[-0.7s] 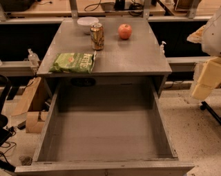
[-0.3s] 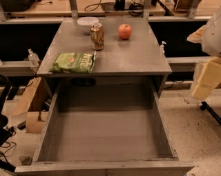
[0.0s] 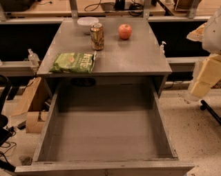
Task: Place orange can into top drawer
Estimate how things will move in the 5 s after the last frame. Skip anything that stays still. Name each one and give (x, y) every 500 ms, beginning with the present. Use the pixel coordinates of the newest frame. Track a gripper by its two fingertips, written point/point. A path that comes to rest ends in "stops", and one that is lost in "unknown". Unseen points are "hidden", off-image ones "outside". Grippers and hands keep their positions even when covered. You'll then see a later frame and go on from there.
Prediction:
robot gripper: (191, 99)/(187, 37) (165, 73)/(169, 19) (146, 58)/(156, 10) (132, 49)/(147, 5) (117, 40)/(137, 0) (110, 35)/(131, 0) (102, 34)/(123, 5) (95, 35)/(114, 12) (87, 36)/(105, 19) (84, 37)/(100, 22) (84, 34)/(95, 25)

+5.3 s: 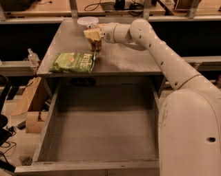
orange can: (94, 37) (93, 37) (93, 32) (94, 29) (96, 46) (99, 67) (101, 78) (95, 95) (87, 110) (82, 115) (81, 116)
robot gripper: (85, 33)/(92, 26) (84, 32)/(91, 26) (84, 27)/(92, 19) (84, 25)/(93, 14) (86, 44)/(94, 30) (88, 67)/(96, 50) (89, 77)/(97, 62) (84, 94)/(91, 79) (77, 109)/(85, 97) (73, 115)/(80, 102) (72, 116)/(79, 103)

